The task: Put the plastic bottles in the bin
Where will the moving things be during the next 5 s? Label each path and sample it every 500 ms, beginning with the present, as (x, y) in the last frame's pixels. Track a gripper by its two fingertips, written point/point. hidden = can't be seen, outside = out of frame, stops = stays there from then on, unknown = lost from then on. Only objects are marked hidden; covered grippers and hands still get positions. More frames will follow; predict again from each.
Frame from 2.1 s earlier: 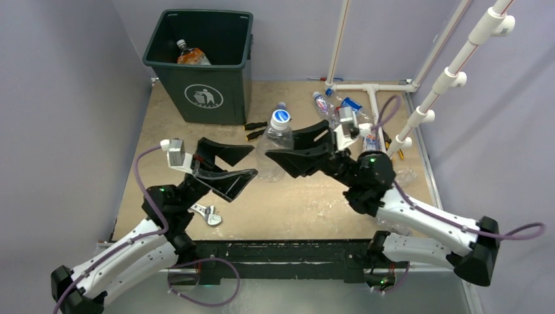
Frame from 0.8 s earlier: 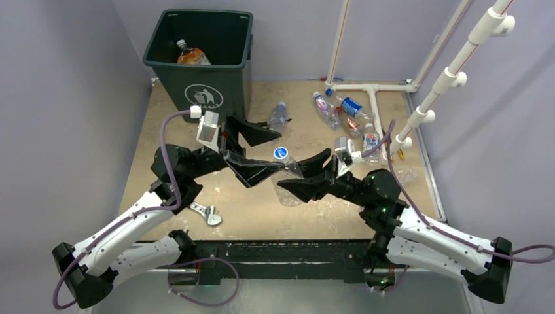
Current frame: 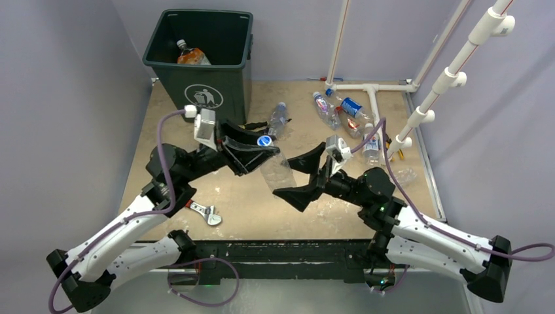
clear bottle with blue-and-white cap: (276, 167) (231, 60) (193, 37) hidden (191, 49) (185, 51) stops
slim clear bottle with white cap: (277, 122) (277, 122) (277, 122) (277, 122) (277, 122) (277, 122) (277, 122) (276, 122) (275, 122) (275, 123) (283, 137)
robot's left gripper: (276, 138)/(278, 146) (206, 29)/(219, 31) outside (169, 17)/(178, 11) (145, 32)/(169, 9) (160, 105)/(178, 87) (198, 161)/(216, 149) (203, 169)/(222, 158) (207, 171)/(226, 161) stops
robot's right gripper: (274, 189)/(281, 162) (299, 194)/(307, 169) (286, 206)/(293, 186) (289, 215)/(294, 196) (290, 205)/(298, 189) (284, 167)/(301, 163) (275, 152)/(295, 157) (276, 132)/(295, 139) (268, 123)/(287, 129) (270, 124)/(281, 128) (281, 140)/(290, 143)

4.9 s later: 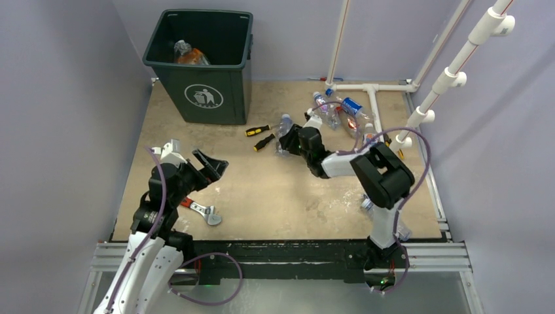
slim clear bottle with white cap: (284, 134) (271, 158) (277, 179) (278, 185) (279, 186) (279, 188) (279, 190) (278, 192) (266, 168) (215, 59) (204, 28)
robot's left gripper: (208, 172)/(226, 162) (212, 166)/(229, 157) (220, 157)/(234, 151) (230, 151)/(241, 152) (250, 157)/(261, 165) (253, 150)/(262, 159) (268, 158)/(273, 167) (273, 163)/(276, 166) (258, 146)/(263, 150) (188, 40)/(200, 40) outside
robot's right gripper: (281, 139)/(290, 141) (272, 166)/(280, 161) (284, 190)/(289, 183) (283, 193)/(287, 185) (283, 195)/(287, 187) (284, 199)/(287, 190) (283, 198)/(286, 190) (282, 199)/(285, 191) (282, 198)/(291, 181) (292, 191)/(305, 176) (289, 204)/(302, 191)

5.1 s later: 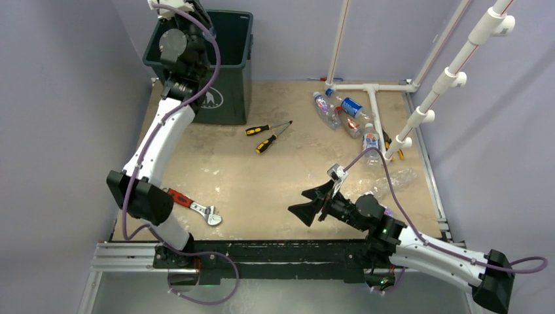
robot's left gripper: outside (187, 27)/(213, 14) (156, 50)/(182, 33) (187, 134)/(211, 125) (208, 163)/(227, 155) (222, 177)/(236, 167) (228, 179)/(240, 169) (229, 181)/(241, 172) stops
robot's right gripper: (289, 207)/(301, 193) (287, 210)/(299, 196) (290, 200)/(306, 190) (299, 168)/(322, 169) (331, 163)/(355, 174) (344, 171)/(365, 188) (351, 170)/(371, 189) (366, 153)/(382, 174) (366, 145)/(385, 162) (360, 147)/(379, 161) (356, 149)/(373, 162)

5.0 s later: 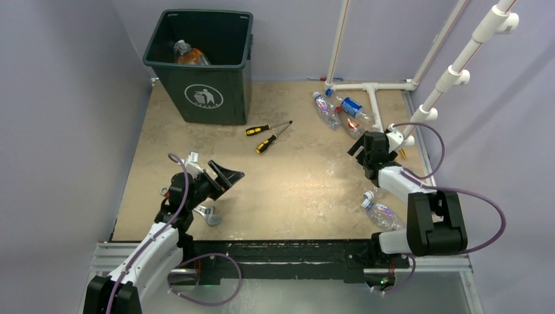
bottle with blue-and-orange label: (370, 144) (365, 143) (355, 146) (324, 167) (297, 186) (299, 186) (293, 183) (287, 186) (282, 189) (280, 186) (267, 151)
robot's left gripper: (231, 183)/(242, 173) (231, 183)/(242, 173) (230, 184)/(242, 174) (229, 183)/(241, 172) (225, 185)/(239, 174) (224, 177)/(239, 168) (239, 138)/(249, 146) (265, 149)/(266, 169) (275, 157)/(275, 175) (277, 162)/(278, 169) (261, 135)/(265, 142)
robot's right gripper: (356, 149)/(373, 162) (358, 152)/(371, 162) (340, 159)/(352, 165) (300, 203)/(314, 204) (290, 200)/(314, 197) (293, 194)/(310, 191) (286, 191)/(294, 181) (281, 196)/(283, 182) (275, 199)/(276, 185) (269, 205)/(271, 183) (285, 195)/(292, 175)

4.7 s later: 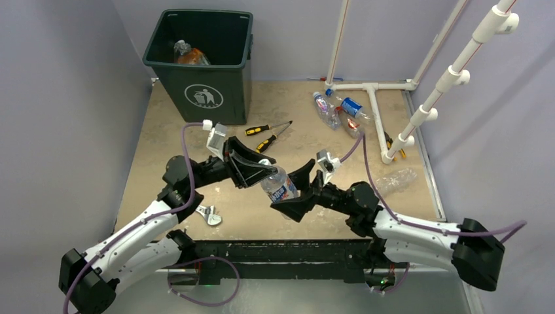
bottle with blue-and-orange label: (279, 185) (260, 133) (236, 65) (221, 21) hidden (198, 62) stops
robot's left gripper: (275, 160)/(276, 167) (246, 107)/(253, 112) (215, 41)/(227, 42) outside (173, 21)/(183, 18) (181, 39)/(207, 28) (158, 94)/(179, 83) (187, 147)/(207, 137) (197, 161)/(217, 151) stops
robot's right gripper: (271, 204)/(273, 181) (300, 195)/(306, 176) (288, 204)/(299, 189) (281, 208)/(294, 193) (288, 204)/(302, 191) (289, 199)/(306, 189) (285, 134)/(311, 137) (310, 112)/(334, 118) (323, 112)/(346, 115) (319, 113)/(340, 115) (319, 116)/(339, 119)

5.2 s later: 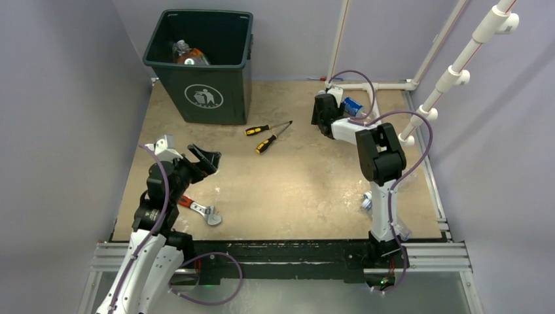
clear bottle with purple label: (323, 108) (321, 113) (295, 126) (283, 162) (281, 178) (279, 181) (278, 183) (276, 184) (274, 179) (266, 142) (222, 36)
robot's left gripper: (199, 162)/(219, 153) (201, 163)/(220, 153) (207, 160)/(224, 151) (216, 137)/(229, 139) (260, 158)/(261, 174) (260, 151)/(263, 166) (264, 147)/(267, 164) (266, 148)/(268, 161) (271, 156)/(271, 162) (256, 109)/(261, 116) outside
robot's right gripper: (319, 118)/(334, 120) (320, 125)/(329, 127) (292, 136)/(301, 135) (287, 183)/(291, 176) (281, 199)/(281, 191) (282, 200)/(282, 191) (283, 201)/(283, 193) (280, 202)/(281, 195) (278, 199)/(279, 193) (283, 203)/(286, 180) (291, 194)/(302, 176)

